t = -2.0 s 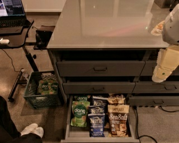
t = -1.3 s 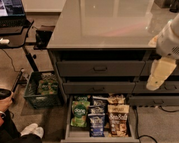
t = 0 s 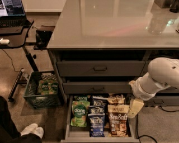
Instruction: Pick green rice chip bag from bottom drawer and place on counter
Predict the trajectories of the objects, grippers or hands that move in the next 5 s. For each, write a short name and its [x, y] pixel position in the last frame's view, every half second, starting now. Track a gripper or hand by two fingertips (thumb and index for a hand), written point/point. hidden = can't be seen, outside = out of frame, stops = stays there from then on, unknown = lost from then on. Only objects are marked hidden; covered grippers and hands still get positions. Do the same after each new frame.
robot gripper: [129, 83]/[130, 117] [128, 84]/[128, 117] [122, 87]/[120, 118] [112, 91]/[109, 119] [107, 93]/[103, 119] [104, 94]/[99, 119] [99, 95]/[93, 118] [97, 93]/[91, 113] [95, 93]/[89, 113] [92, 94]/[87, 115] [88, 96]/[86, 118]
human hand: outside outside outside outside outside [1, 103]/[2, 106] [3, 100]/[5, 102] outside outside outside outside

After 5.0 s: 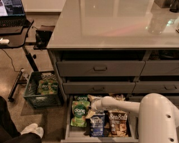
green rice chip bag: [80, 114] [80, 114] [80, 114] [80, 114] [80, 115] [80, 116] [79, 116] [79, 117] [79, 118] [79, 117] [79, 113]
robot gripper: [88, 96]/[86, 118] [88, 97]/[86, 119] [87, 102]/[84, 123] [84, 105]/[83, 127] [83, 108]/[81, 130] [82, 110]/[80, 132] [82, 111]/[79, 134] [82, 112]/[78, 134] [81, 113]/[78, 134] [81, 114]/[78, 131] [81, 111]/[79, 126]

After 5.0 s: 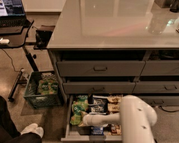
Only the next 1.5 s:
green rice chip bag: [79, 113] [82, 107] [88, 104] [91, 104]
robot gripper: [81, 111]/[79, 126] [84, 105]/[82, 119] [91, 101]/[88, 115] [95, 102]/[93, 115]

